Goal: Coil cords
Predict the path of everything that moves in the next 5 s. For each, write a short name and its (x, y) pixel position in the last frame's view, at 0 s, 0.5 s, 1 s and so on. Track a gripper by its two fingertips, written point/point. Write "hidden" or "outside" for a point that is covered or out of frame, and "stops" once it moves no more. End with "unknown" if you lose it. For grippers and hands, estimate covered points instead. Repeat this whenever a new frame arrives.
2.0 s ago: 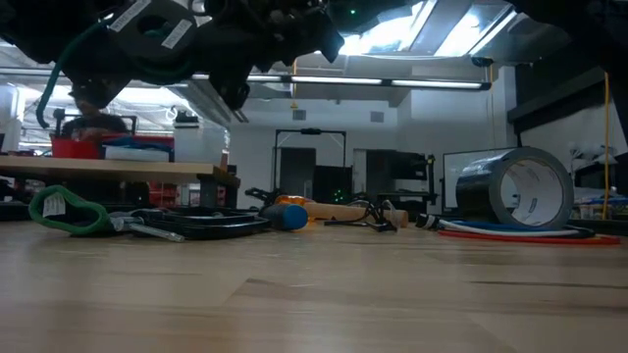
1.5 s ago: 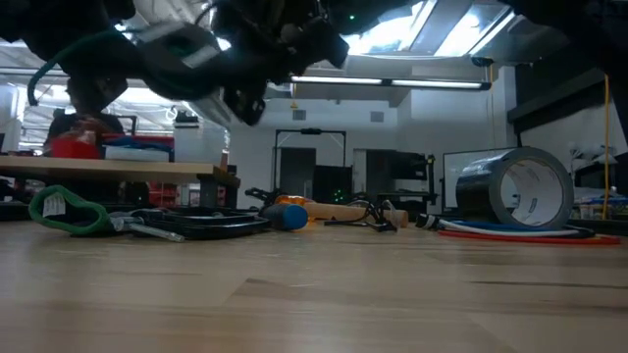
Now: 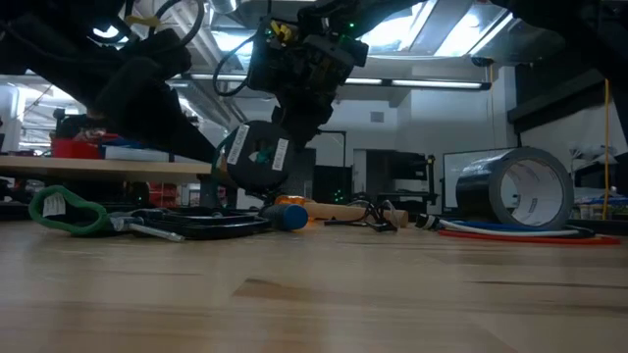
black spool with white labels: (259, 157) (270, 172) (258, 165) (240, 156) (223, 146) (196, 130) (201, 137) (200, 132) (199, 125) (218, 119) (251, 112)
green cord: (234, 163) (234, 163) (224, 159) (219, 148) (220, 132) (214, 134) (199, 155) (196, 153) (191, 150) (195, 144) (205, 134)
robot's left gripper: (216, 161)/(216, 160) (210, 164)/(210, 162) (213, 165)/(212, 163) (222, 152)/(222, 151) (255, 88)/(255, 88) (244, 112)/(244, 112) (222, 141)/(222, 141) (214, 146)/(214, 146) (203, 152)/(203, 152) (198, 149)/(198, 149) (149, 173)/(149, 173)
robot's right gripper: (276, 157)/(276, 157) (285, 169)/(285, 169) (270, 159)/(270, 159) (271, 166)/(271, 166) (244, 152)/(244, 152) (223, 140)/(223, 140) (229, 141)/(229, 141) (231, 140)/(231, 140) (231, 135)/(231, 135) (238, 112)/(238, 112) (256, 93)/(256, 93)

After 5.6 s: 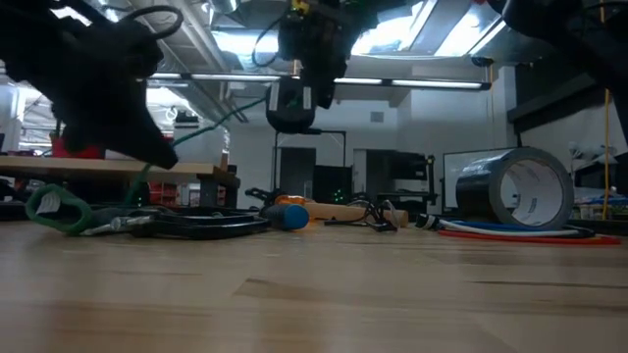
black spool with white labels: (290, 105) (265, 104) (232, 90) (261, 83) (297, 74) (314, 68) (309, 89) (262, 120) (250, 99) (286, 92) (326, 68)
green cord: (218, 124) (225, 103) (238, 78) (233, 83) (225, 87) (222, 76) (223, 65) (251, 44) (242, 74) (237, 105) (228, 98)
robot's left gripper: (175, 163)/(175, 163) (223, 113)/(223, 113) (264, 37)/(264, 37) (232, 91)/(232, 91) (206, 121)/(206, 121) (184, 136)/(184, 136) (189, 96)/(189, 96) (218, 34)/(218, 34) (237, 32)/(237, 32) (205, 116)/(205, 116) (178, 139)/(178, 139)
robot's right gripper: (302, 106)/(302, 106) (279, 104)/(279, 104) (244, 90)/(244, 90) (268, 82)/(268, 82) (315, 75)/(315, 75) (329, 65)/(329, 65) (327, 89)/(327, 89) (275, 118)/(275, 118) (259, 96)/(259, 96) (301, 92)/(301, 92) (334, 74)/(334, 74)

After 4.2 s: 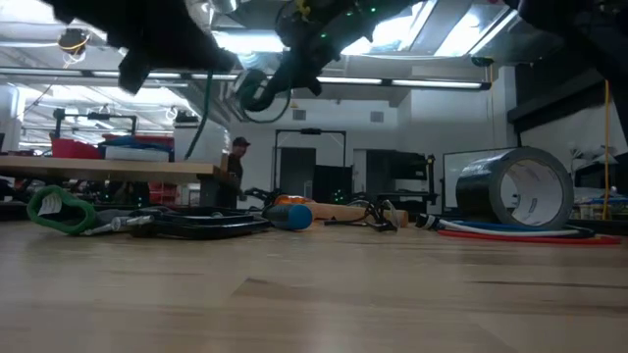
black spool with white labels: (253, 90) (307, 93) (339, 51) (334, 93) (312, 118) (265, 119) (242, 118) (256, 99) (270, 72) (289, 62) (307, 51)
green cord: (240, 93) (235, 113) (224, 88) (234, 92) (240, 86) (240, 66) (248, 54) (252, 68) (238, 86) (218, 85) (199, 83)
robot's left gripper: (229, 71)/(229, 71) (192, 131)/(192, 131) (176, 136)/(176, 136) (184, 118)/(184, 118) (199, 75)/(199, 75) outside outside (260, 1)/(260, 1) (212, 75)/(212, 75) (176, 127)/(176, 127) (162, 131)/(162, 131)
robot's right gripper: (269, 90)/(269, 90) (319, 93)/(319, 93) (345, 65)/(345, 65) (353, 92)/(353, 92) (320, 136)/(320, 136) (264, 134)/(264, 134) (267, 128)/(267, 128) (260, 100)/(260, 101) (286, 68)/(286, 68) (309, 42)/(309, 43) (314, 63)/(314, 63)

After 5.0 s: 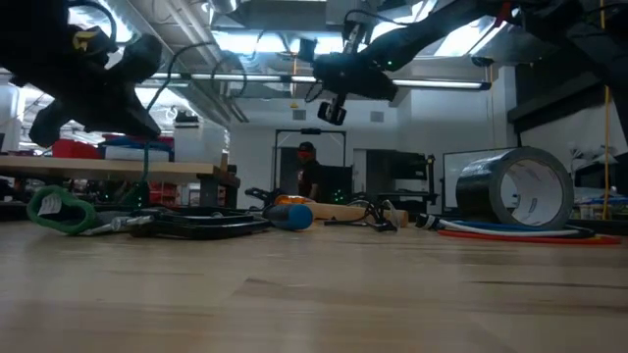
black spool with white labels: (307, 51) (300, 98) (293, 146) (276, 153) (272, 134) (285, 96) (307, 49) (317, 29) (318, 27) (329, 6) hidden
green cord: (199, 83) (216, 79) (232, 75) (253, 67) (272, 60) (271, 78) (257, 96) (237, 103) (215, 109) (299, 86) (405, 85)
robot's left gripper: (162, 131)/(162, 131) (175, 98)/(175, 98) (188, 39)/(188, 39) outside outside (272, 50)/(272, 50) (231, 100)/(231, 100) (145, 172)/(145, 172) (125, 199)/(134, 196) (185, 152)/(206, 133) (207, 137)/(226, 123)
robot's right gripper: (314, 63)/(314, 63) (317, 153)/(317, 153) (305, 159)/(305, 159) (285, 146)/(285, 146) (286, 135)/(286, 135) (292, 100)/(292, 100) (322, 49)/(322, 49) (325, 41)/(325, 41) (324, 39)/(324, 39) outside outside

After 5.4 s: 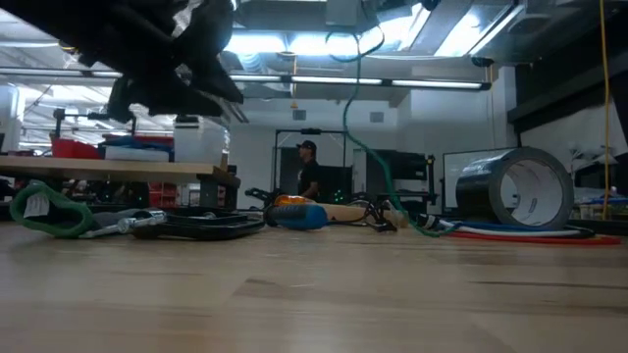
black spool with white labels: hidden hidden hidden (451, 32) (446, 59) (441, 67) (430, 77) (422, 88) (420, 88) (420, 74) (420, 72)
green cord: (371, 149) (378, 152) (385, 155) (391, 157) (396, 158) (394, 159) (384, 159) (381, 162) (380, 163) (384, 163) (379, 161)
robot's left gripper: (225, 110)/(243, 99) (233, 87)/(251, 77) (238, 94)/(255, 85) (290, 82)/(305, 71) (337, 58)/(345, 43) (349, 42)/(354, 31) (375, 69)/(381, 60) (369, 91)/(376, 82) (367, 99)/(375, 88) (363, 97)/(370, 88) (372, 68)/(377, 57)
robot's right gripper: outside outside outside (463, 43)/(463, 43) (453, 71)/(453, 71) (450, 76)/(450, 76) (436, 93)/(436, 94) (429, 91)/(429, 92) (427, 94)/(427, 94) (427, 79)/(427, 80) (428, 78)/(428, 78)

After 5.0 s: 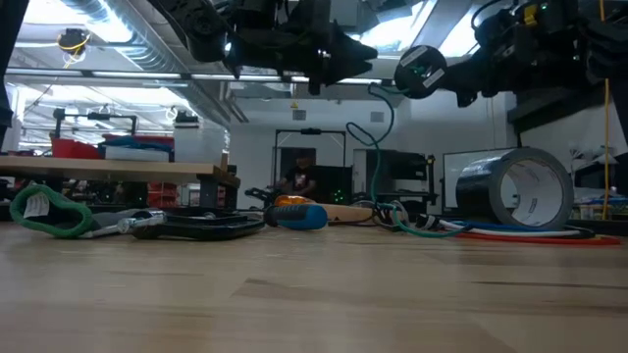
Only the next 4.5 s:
black spool with white labels: (420, 72) (433, 52) (447, 32) (450, 28) (450, 9) (449, 2) (450, 1) (448, 18) (437, 63) (427, 108)
green cord: (379, 161) (377, 155) (374, 149) (373, 148) (369, 144) (364, 143) (360, 144) (356, 148) (352, 157) (348, 165)
robot's left gripper: (372, 68)/(377, 57) (375, 64)/(379, 57) (376, 81)/(378, 79) (385, 71)/(386, 68) (389, 65)/(389, 62) (390, 61)/(390, 59) (387, 68)/(387, 68) (383, 62)/(383, 62) (376, 74)/(376, 74) (365, 96)/(365, 96)
robot's right gripper: (428, 78)/(428, 78) (432, 70)/(432, 70) (452, 42)/(451, 42) (453, 39)/(452, 40) (455, 17)/(454, 18) (454, 9)/(453, 10) outside (450, 29)/(450, 29) (437, 73)/(437, 73) (437, 112)/(437, 112)

